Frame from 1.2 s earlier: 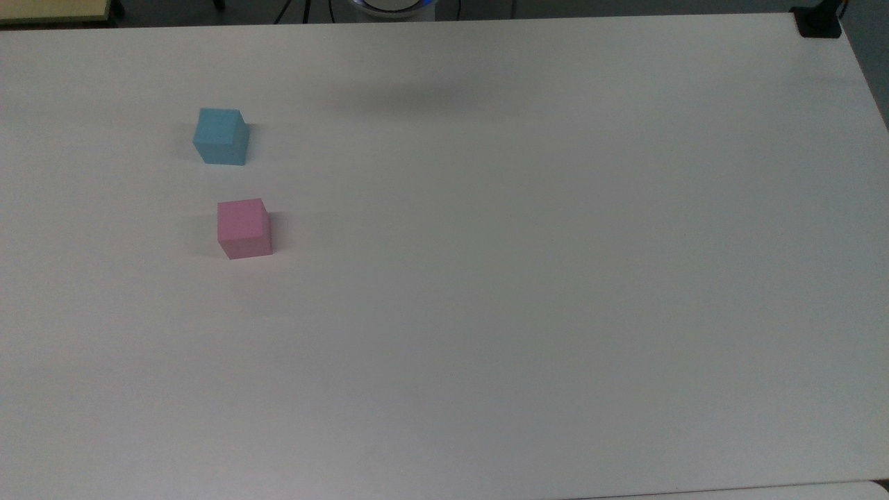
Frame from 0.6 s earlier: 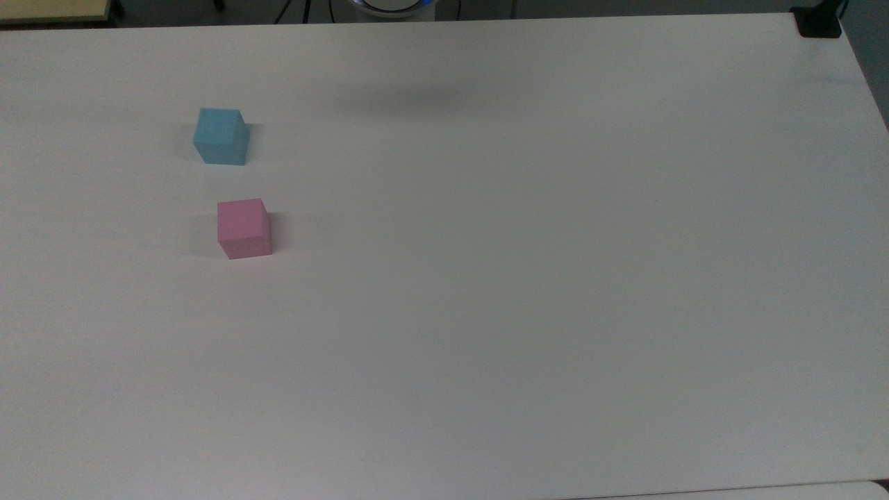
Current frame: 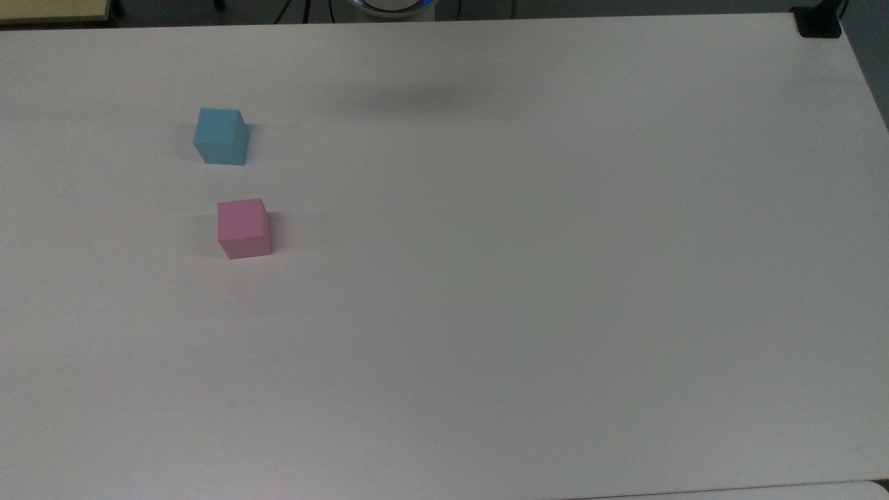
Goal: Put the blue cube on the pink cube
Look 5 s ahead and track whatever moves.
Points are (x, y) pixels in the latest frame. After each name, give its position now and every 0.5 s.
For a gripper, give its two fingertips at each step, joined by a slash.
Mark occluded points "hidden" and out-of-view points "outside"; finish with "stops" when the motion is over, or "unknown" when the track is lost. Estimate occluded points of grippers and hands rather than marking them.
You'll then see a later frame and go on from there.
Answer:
blue cube: (221, 136) (221, 136) (221, 136) (221, 136) (221, 136) (221, 136) (222, 136) (224, 136) (188, 128) (207, 167) (229, 198)
gripper: outside outside outside (144, 2)/outside (164, 58)/(226, 51) (178, 104)/(236, 98) (199, 133)/(255, 130) (210, 137)/(244, 136) (169, 126)/(208, 125) (188, 184)/(227, 180) (211, 198)/(250, 192)

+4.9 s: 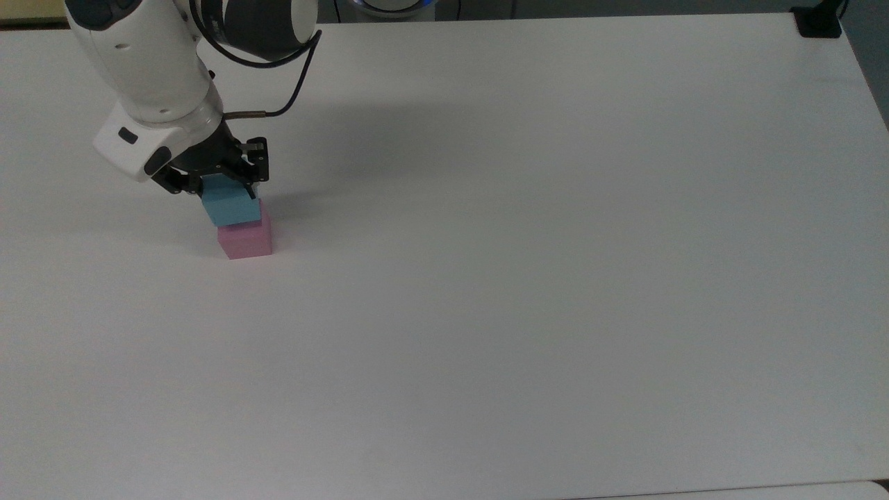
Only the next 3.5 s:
gripper: (209, 196)/(248, 191) (209, 208)/(251, 204) (192, 205)/(258, 201) (161, 118)/(233, 128) (204, 8)/(279, 13) (216, 1)/(298, 8) stops

